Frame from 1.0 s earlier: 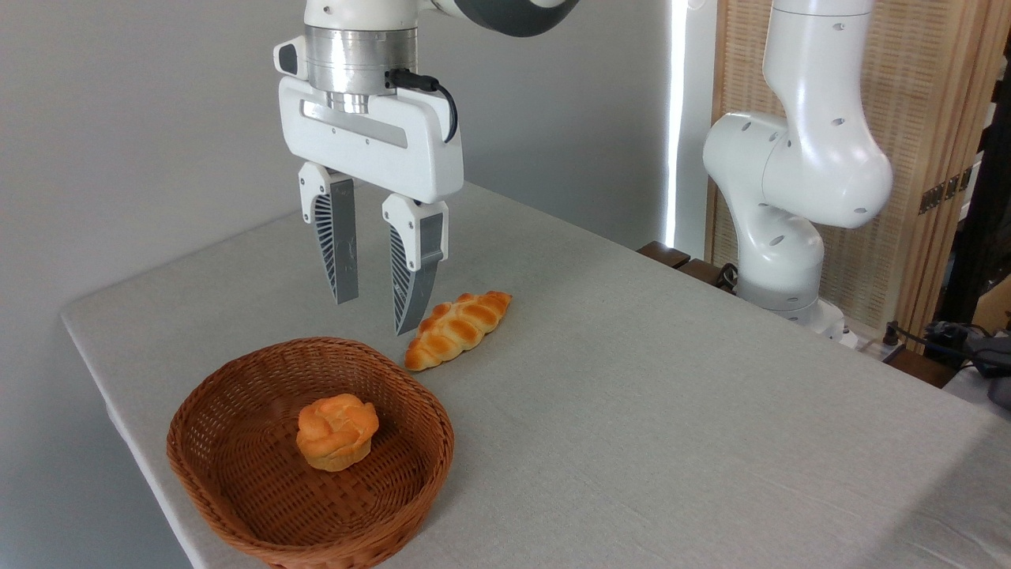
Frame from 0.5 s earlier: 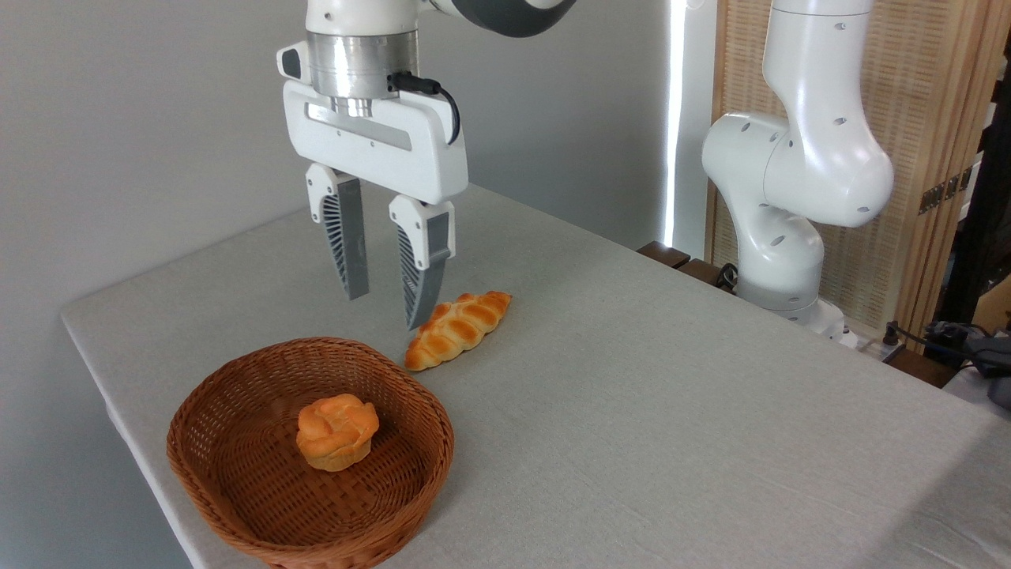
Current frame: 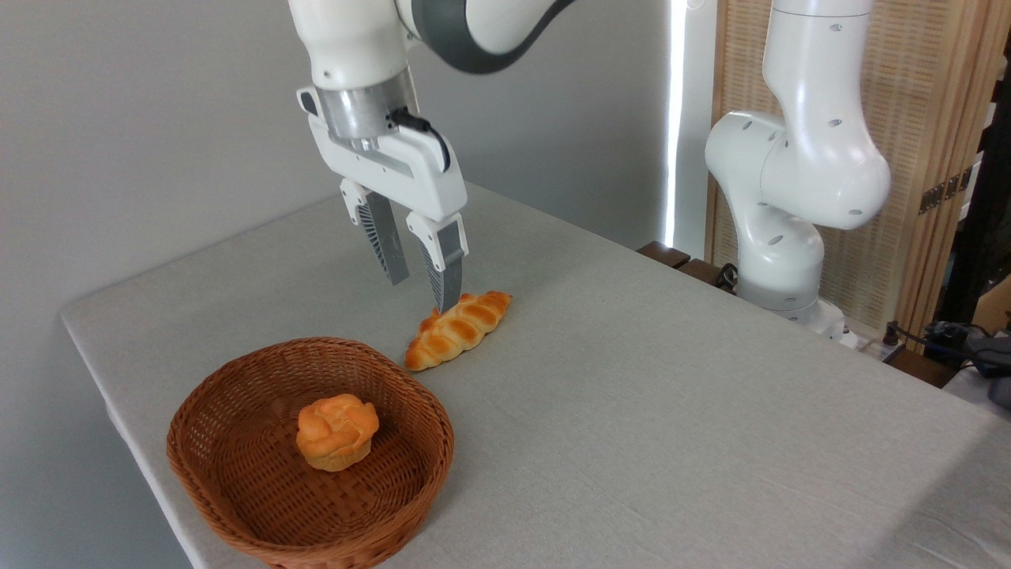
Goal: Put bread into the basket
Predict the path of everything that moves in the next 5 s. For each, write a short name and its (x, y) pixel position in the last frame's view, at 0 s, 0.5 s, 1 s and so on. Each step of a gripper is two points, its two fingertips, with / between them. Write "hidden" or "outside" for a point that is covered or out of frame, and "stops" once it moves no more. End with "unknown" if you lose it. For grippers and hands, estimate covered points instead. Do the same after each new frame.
long braided bread: (458, 329) (458, 329) (458, 329) (458, 329) (457, 327) (430, 303) (367, 282) (310, 317) (253, 351) (261, 388) (269, 426)
robot gripper: (400, 281)/(450, 310) (422, 292)/(463, 321) (426, 308)/(462, 337) (428, 318)/(460, 346) (430, 321)/(457, 342) (406, 294)/(429, 312) (345, 266)/(369, 288) (288, 295)/(315, 325) (231, 324)/(261, 362) (265, 300)/(304, 339) (300, 277)/(347, 316)

